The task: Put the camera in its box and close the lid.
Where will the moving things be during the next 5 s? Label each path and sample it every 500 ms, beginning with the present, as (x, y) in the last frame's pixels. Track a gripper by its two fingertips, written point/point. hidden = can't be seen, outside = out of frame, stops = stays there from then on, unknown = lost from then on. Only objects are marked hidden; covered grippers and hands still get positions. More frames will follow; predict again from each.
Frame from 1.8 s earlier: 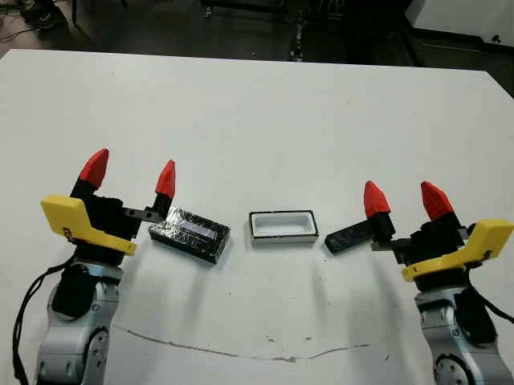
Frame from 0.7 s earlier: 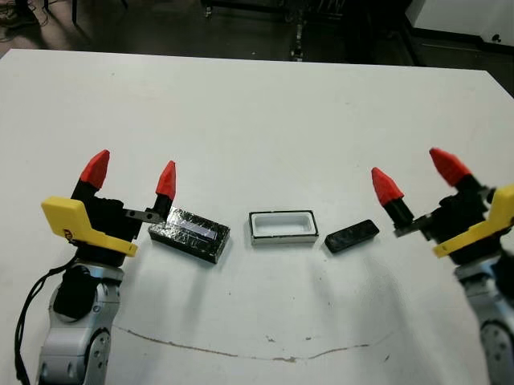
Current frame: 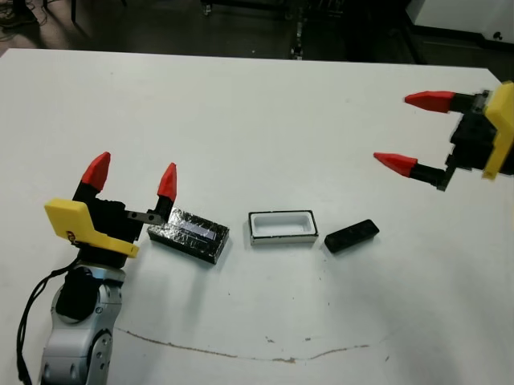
small black camera: (352, 236) (352, 236) (352, 236) (352, 236) (352, 236) (352, 236) (352, 236) (352, 233) (352, 230) (365, 172) (331, 155)
right gripper: (373, 155)/(405, 99) (366, 190)/(370, 136) (360, 222)/(340, 170) (360, 240)/(335, 192) (360, 254)/(332, 206) (359, 265)/(331, 217) (352, 262)/(332, 223) (346, 253)/(332, 224) (340, 243)/(333, 225) (348, 180)/(349, 161) (315, 159)/(320, 139)

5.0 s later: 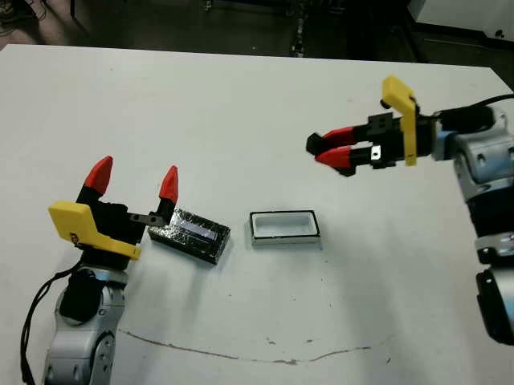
small black camera: (331, 155) (306, 177) (296, 190) (288, 200) (286, 206) (286, 213) (286, 217) stops
right gripper: (315, 159)/(320, 139) (289, 181)/(294, 161) (280, 193)/(284, 174) (272, 204)/(275, 184) (271, 212)/(273, 192) (270, 219)/(271, 200) (271, 224)/(272, 205) (273, 226)/(273, 207) (273, 228)/(273, 209) (274, 229)/(274, 210) (276, 231)/(275, 212)

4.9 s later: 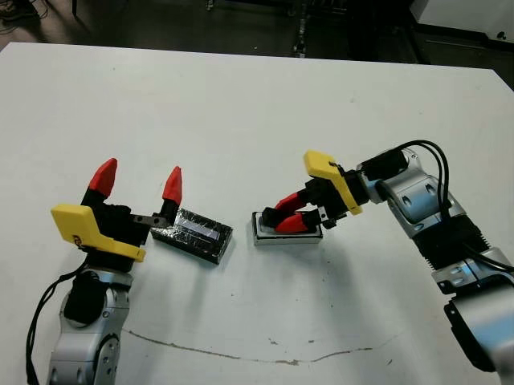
left gripper: (116, 159)/(179, 167) (116, 159)/(179, 167) (116, 160)/(180, 168) (117, 161)/(180, 169) (117, 158)/(181, 169) (116, 148)/(181, 166) (127, 147)/(179, 174) (158, 160)/(173, 198) (189, 174)/(168, 222) (207, 190)/(173, 240) (215, 204)/(182, 251)
right gripper: (274, 229)/(274, 211) (285, 236)/(281, 214) (292, 225)/(289, 193) (299, 209)/(297, 166) (320, 199)/(321, 159) (360, 201)/(368, 183) (384, 203)/(395, 200) (386, 207)/(394, 205) (387, 212)/(393, 210) (387, 215)/(391, 214) (385, 218)/(389, 217)

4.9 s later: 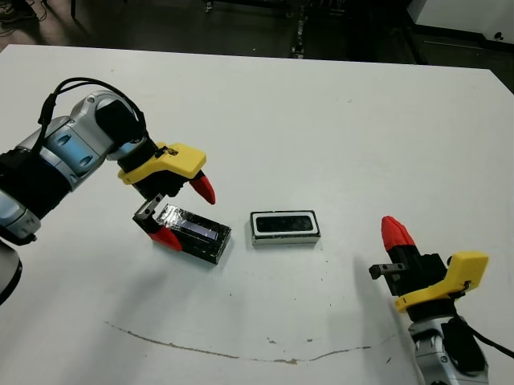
glossy black box lid: (190, 234) (190, 234) (190, 234) (190, 234) (190, 234) (190, 234) (190, 234) (190, 235) (197, 208) (210, 194) (224, 199)
left gripper: (214, 204)/(181, 250) (217, 206)/(186, 254) (220, 209)/(190, 258) (222, 211)/(194, 261) (221, 213)/(194, 261) (218, 214)/(193, 261) (213, 218)/(196, 261) (210, 223)/(199, 259) (214, 192)/(213, 226) (222, 175)/(231, 207) (232, 179)/(246, 209)

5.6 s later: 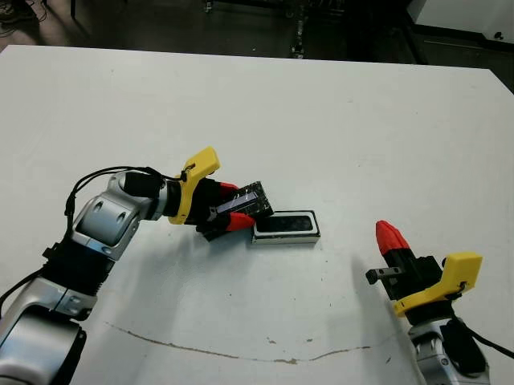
glossy black box lid: (233, 212) (240, 216) (247, 220) (257, 222) (270, 222) (280, 222) (283, 222) (286, 223) (287, 224) (287, 227) (287, 231)
left gripper: (244, 192)/(255, 222) (251, 196)/(262, 227) (257, 201)/(269, 232) (266, 203)/(278, 234) (278, 202)/(289, 236) (288, 202)/(299, 236) (292, 202)/(305, 235) (295, 205)/(306, 237) (297, 207)/(307, 239) (300, 209)/(307, 243) (308, 212)/(309, 248)

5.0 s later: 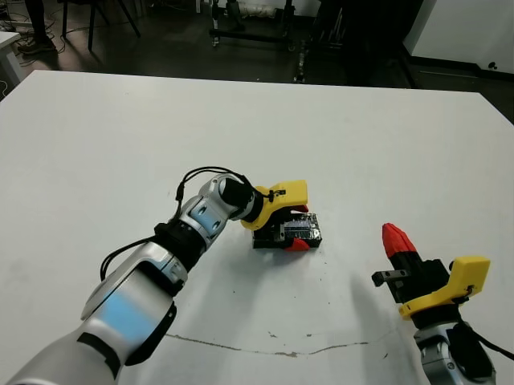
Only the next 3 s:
left gripper: (308, 212)/(309, 248) (306, 202)/(310, 249) (290, 198)/(299, 246) (240, 203)/(252, 246) (202, 189)/(223, 229) (166, 151)/(198, 178) (145, 144)/(178, 153)
right gripper: (385, 224)/(389, 223) (383, 224)/(387, 223) (382, 223)/(386, 222) (381, 219)/(385, 218) (380, 220)/(384, 219) (383, 211)/(387, 210) (387, 199)/(392, 198)

